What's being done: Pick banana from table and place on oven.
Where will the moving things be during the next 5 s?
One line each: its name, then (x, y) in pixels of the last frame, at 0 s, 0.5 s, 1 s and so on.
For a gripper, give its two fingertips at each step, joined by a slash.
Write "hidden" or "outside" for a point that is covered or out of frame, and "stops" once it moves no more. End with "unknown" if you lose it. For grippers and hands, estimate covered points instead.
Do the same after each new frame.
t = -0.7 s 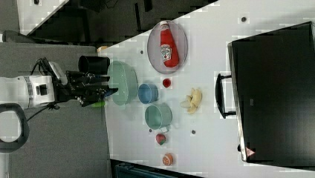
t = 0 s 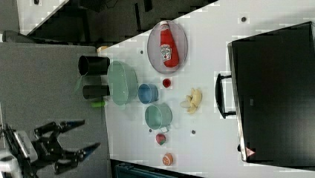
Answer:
peeled yellow toy banana: (192, 101) (192, 101) (192, 101) (192, 101) (193, 101) (193, 101) (177, 96) (145, 97) (149, 102) (211, 106) (262, 110)
black two-finger gripper: (85, 121)/(100, 144) (125, 109)/(138, 128) (162, 97)/(175, 113) (178, 93)/(191, 109) (186, 96)/(195, 107) (190, 102)/(195, 107) (173, 97)/(177, 102) (139, 98)/(144, 103) (141, 104)/(147, 111) (202, 107)/(208, 115) (252, 113)/(258, 123)

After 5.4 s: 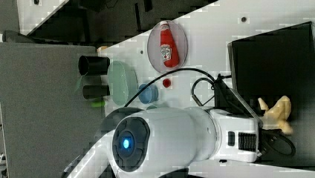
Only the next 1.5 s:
peeled yellow toy banana: (276, 116) (268, 119) (261, 122) (261, 122)
black two-finger gripper: (263, 124)/(270, 135) (215, 106)/(229, 123) (165, 91)/(186, 113) (89, 101)/(105, 124)

